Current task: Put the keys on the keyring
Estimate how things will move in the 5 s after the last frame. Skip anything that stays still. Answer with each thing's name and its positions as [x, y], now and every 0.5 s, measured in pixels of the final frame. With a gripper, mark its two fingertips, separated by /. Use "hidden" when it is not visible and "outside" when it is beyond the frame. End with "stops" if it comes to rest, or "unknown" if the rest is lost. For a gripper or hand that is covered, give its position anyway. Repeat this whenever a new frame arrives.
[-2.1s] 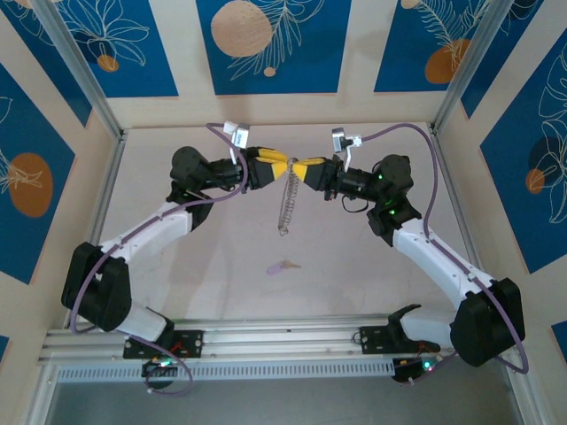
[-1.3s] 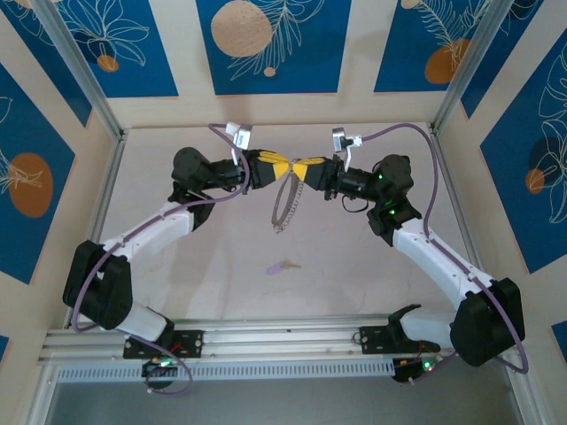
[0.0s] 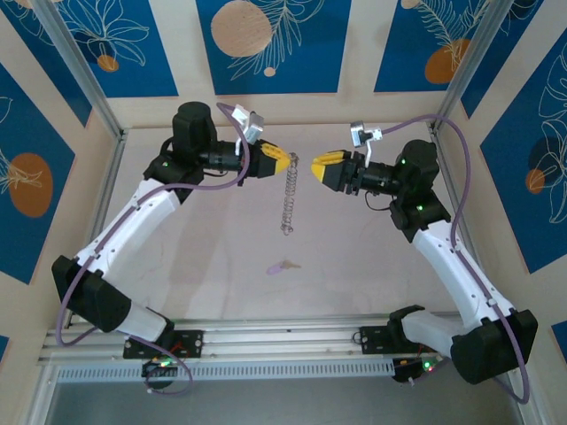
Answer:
keyring with coiled strap: [290, 194] [290, 196] [290, 198] [291, 199] [292, 201] [292, 202] [293, 203] [294, 202] stops
robot's left gripper: [289, 162]/[289, 162] [289, 168]/[289, 168] [290, 170]/[290, 170] [291, 170]/[291, 170] [284, 163]/[287, 173] [276, 167]/[281, 176] [276, 163]/[281, 172] [275, 166]/[280, 175] [274, 166]/[281, 176] [275, 164]/[282, 174] [279, 163]/[284, 173]
robot's right gripper: [312, 167]/[314, 161] [304, 166]/[305, 161] [297, 168]/[298, 163] [293, 169]/[293, 169] [296, 175]/[296, 174] [301, 177]/[301, 176] [302, 171]/[302, 170] stops

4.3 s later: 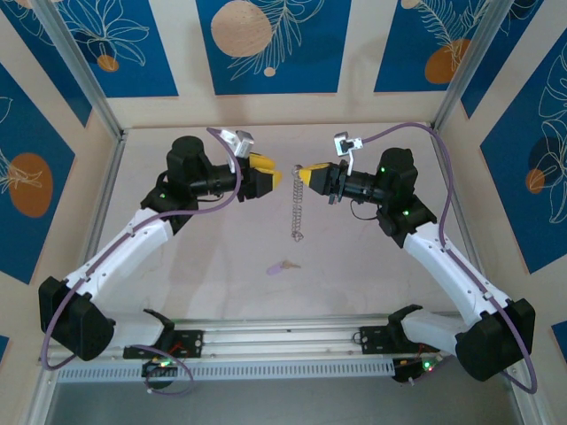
robot's left gripper: [275, 165]/[281, 175] [278, 164]/[283, 174] [280, 162]/[285, 172] [280, 162]/[285, 172] [280, 162]/[285, 172] [281, 161]/[286, 171] [281, 161]/[286, 171] [281, 162]/[286, 172] [284, 162]/[288, 171] stops

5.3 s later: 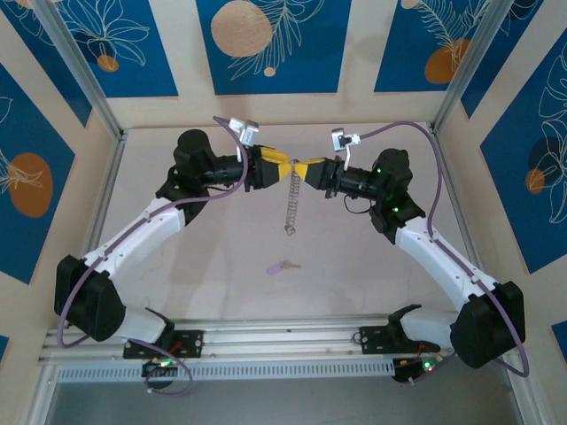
keyring with coiled strap: [292, 197] [291, 198] [290, 199] [291, 200] [294, 200] [294, 203] [293, 206] stops
robot's left gripper: [288, 160]/[291, 167] [290, 160]/[292, 167] [293, 163]/[293, 167] [294, 167]/[294, 169] [295, 169]/[295, 169] [294, 175]/[294, 175] stops
robot's right gripper: [295, 166]/[296, 166] [296, 166]/[296, 166] [297, 165]/[297, 164] [298, 165]/[298, 165] [299, 166]/[300, 163] [316, 166]/[319, 162] [309, 173]/[310, 168] [298, 173]/[299, 170] [295, 175]/[296, 171] [307, 171]/[308, 165] [298, 177]/[299, 172]

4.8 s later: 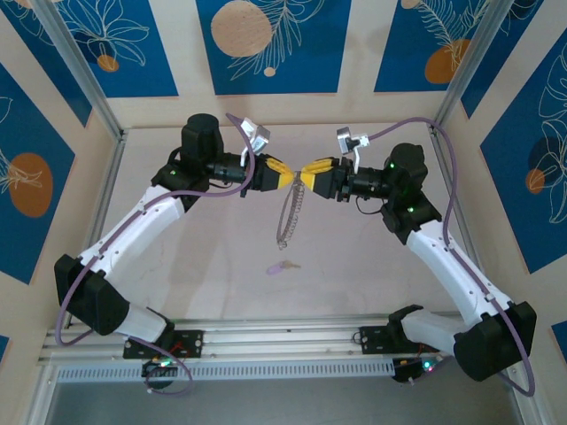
robot's left gripper: [293, 178]/[293, 178] [293, 177]/[293, 177] [293, 171]/[293, 178] [284, 160]/[289, 172] stops

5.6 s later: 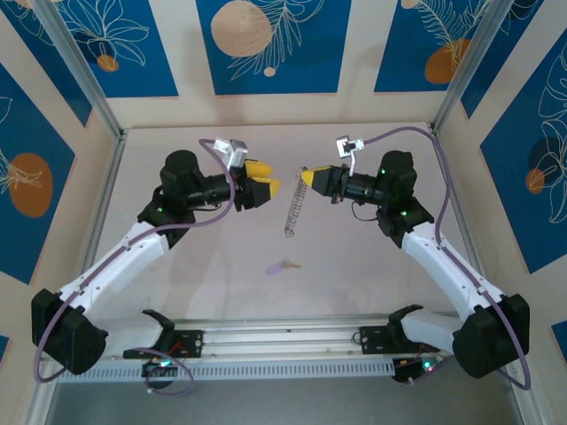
robot's left gripper: [272, 171]/[279, 183] [270, 166]/[279, 175] [273, 171]/[280, 180] [280, 171]/[286, 179] [283, 169]/[289, 176] [286, 168]/[290, 174] [282, 171]/[286, 177] [286, 172]/[289, 177] [289, 171]/[291, 174] stops

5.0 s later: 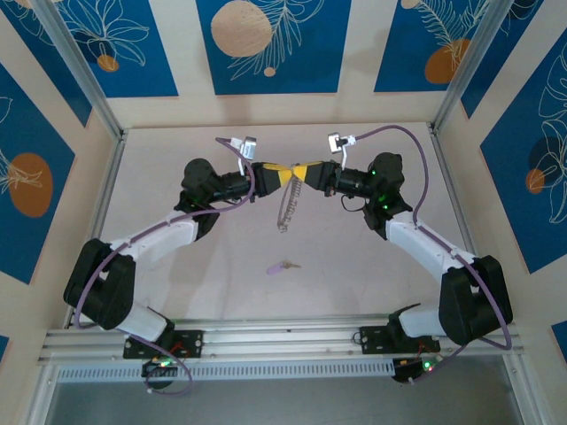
robot's left gripper: [291, 172]/[291, 174] [295, 177]/[295, 178] [296, 170]/[296, 170] [296, 174]/[296, 174] [296, 174]/[296, 174] [296, 174]/[296, 174] [295, 166]/[296, 175] [284, 165]/[287, 177] [287, 155]/[288, 163] [290, 156]/[290, 163] [295, 162]/[294, 166]
robot's right gripper: [295, 169]/[295, 169] [315, 160]/[316, 158] [321, 169]/[323, 165] [312, 175]/[313, 168] [301, 173]/[301, 168] [298, 170]/[298, 170] [300, 169]/[300, 169] [306, 162]/[306, 162] [301, 159]/[301, 159] stops

